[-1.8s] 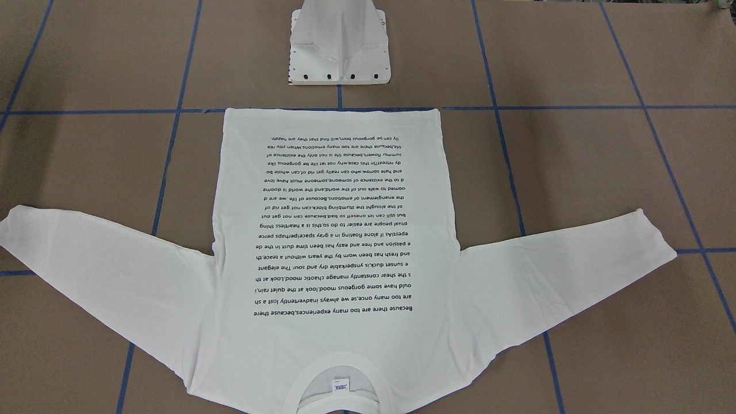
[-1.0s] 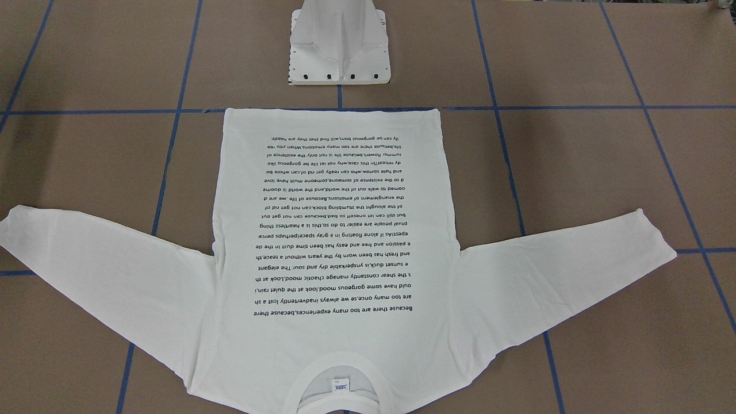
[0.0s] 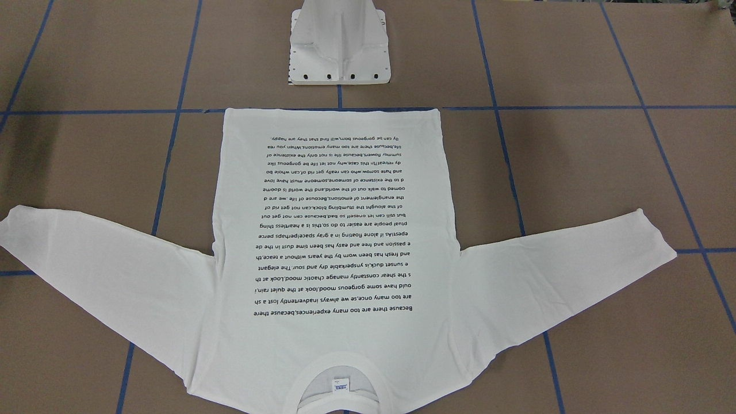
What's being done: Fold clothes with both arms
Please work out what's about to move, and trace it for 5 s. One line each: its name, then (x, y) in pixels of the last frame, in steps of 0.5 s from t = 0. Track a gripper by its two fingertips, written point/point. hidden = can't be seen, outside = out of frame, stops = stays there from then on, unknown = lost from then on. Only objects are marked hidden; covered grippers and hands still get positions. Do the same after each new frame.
white long-sleeved printed shirt: (336, 268) (336, 268) (336, 268) (336, 268) (336, 268) (336, 268) (336, 268) (338, 268) (351, 269) (364, 269) (373, 268)
robot's right gripper: outside outside (17, 222)/outside (23, 230)/outside (21, 231)/outside (15, 233)/(7, 235) (13, 233)/(12, 233) (49, 240)/(49, 240) (167, 257)/(167, 257) (319, 260)/(318, 260) (393, 249)/(392, 250)

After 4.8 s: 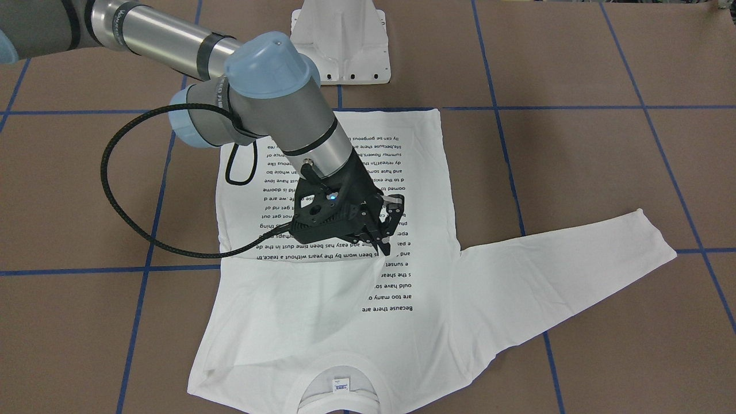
robot's left gripper: outside outside outside outside outside outside outside outside outside/(724, 180) (728, 220)/(685, 217) (718, 239)/(677, 238)
robot's right gripper: (385, 253)/(384, 253) (399, 250)/(398, 251) (420, 240)/(419, 240) (425, 231)/(424, 231) (427, 233)/(426, 233) (443, 256)/(442, 256) (449, 273)/(445, 273) (473, 261)/(430, 268) (415, 256)/(367, 258) (281, 263)/(229, 263) (89, 260)/(28, 268)

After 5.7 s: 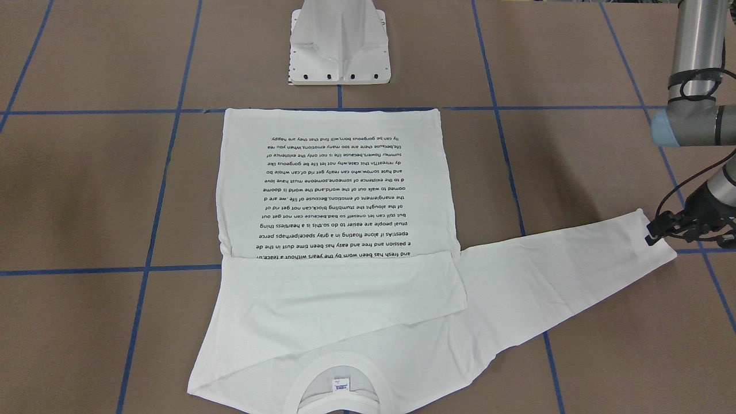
white long-sleeved printed shirt: (373, 268) (373, 268) (373, 268) (373, 268) (376, 267) (372, 267) (364, 268) (356, 268) (347, 265) (340, 263) (340, 263)
robot's left gripper: (684, 240)/(649, 242) (678, 237)/(643, 240) (674, 236)/(646, 238) (670, 237)/(648, 238) (657, 239)/(654, 240) (646, 240)/(645, 240) (590, 236)/(589, 236) (455, 232)/(454, 232) (347, 219)/(346, 219) (295, 192)/(294, 192) (275, 222)/(274, 222)

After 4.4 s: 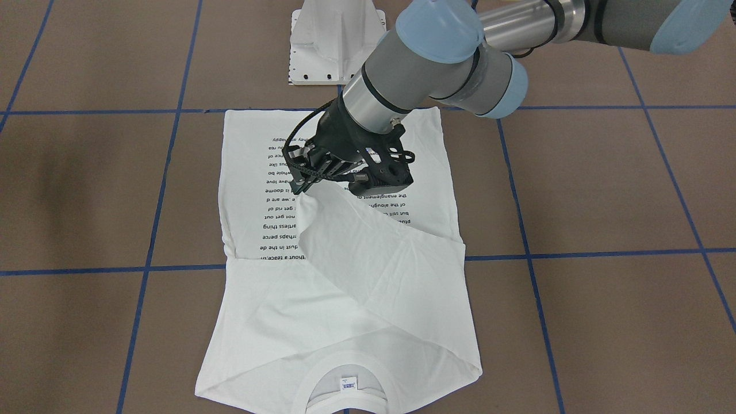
robot's left gripper: (298, 191)/(297, 191) (278, 219)/(277, 219) (261, 217)/(260, 217) (257, 210)/(255, 210) (278, 209)/(239, 209) (308, 210)/(267, 211) (381, 176)/(341, 173) (438, 140)/(398, 135) (447, 127)/(407, 121) stops
robot's right gripper: outside outside outside outside outside (78, 222)/(30, 226) (162, 177)/(121, 177) (229, 139)/(193, 137) (246, 123)/(212, 121) (244, 123)/(217, 121) (244, 121)/(220, 120)

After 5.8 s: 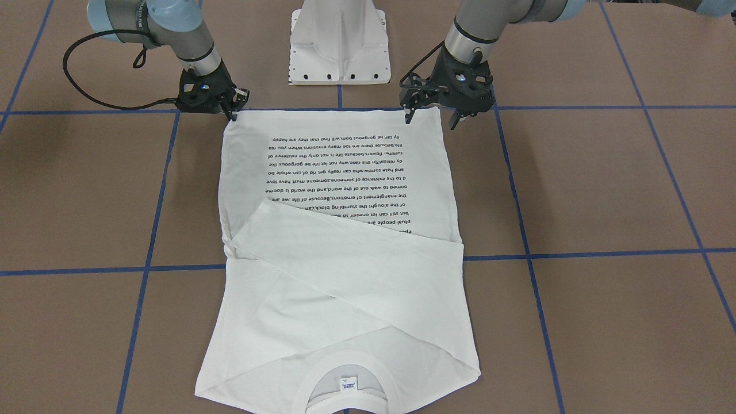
robot's left gripper: (448, 128)/(408, 122) (450, 131)/(411, 126) (450, 117)/(416, 116) (449, 106)/(418, 109) (451, 108)/(420, 112) (450, 112)/(420, 117) (451, 116)/(423, 121) (446, 117)/(422, 121) (440, 118)/(421, 121) stops

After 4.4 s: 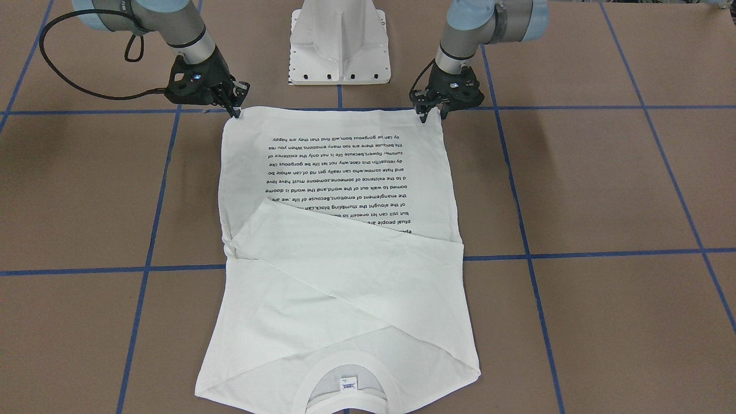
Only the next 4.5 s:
white long-sleeved printed shirt: (340, 263) (340, 263) (340, 263) (340, 261) (339, 257) (338, 254) (337, 225) (336, 196) (336, 191) (337, 206)
robot's left gripper: (441, 118)/(422, 122) (440, 118)/(423, 122) (429, 118)/(420, 120) (425, 118)/(422, 119) (422, 111)/(421, 111) (426, 96)/(425, 96) (425, 63)/(424, 64) (419, 32)/(418, 32) (430, 55)/(429, 55) (445, 92)/(443, 92)
robot's right gripper: (238, 116)/(237, 116) (238, 116)/(237, 116) (238, 116)/(237, 116) (239, 116)/(238, 116) (235, 112)/(234, 112) (227, 89)/(225, 89) (218, 60)/(217, 60) (214, 40)/(212, 40) (208, 69)/(207, 69) (188, 106)/(187, 106)

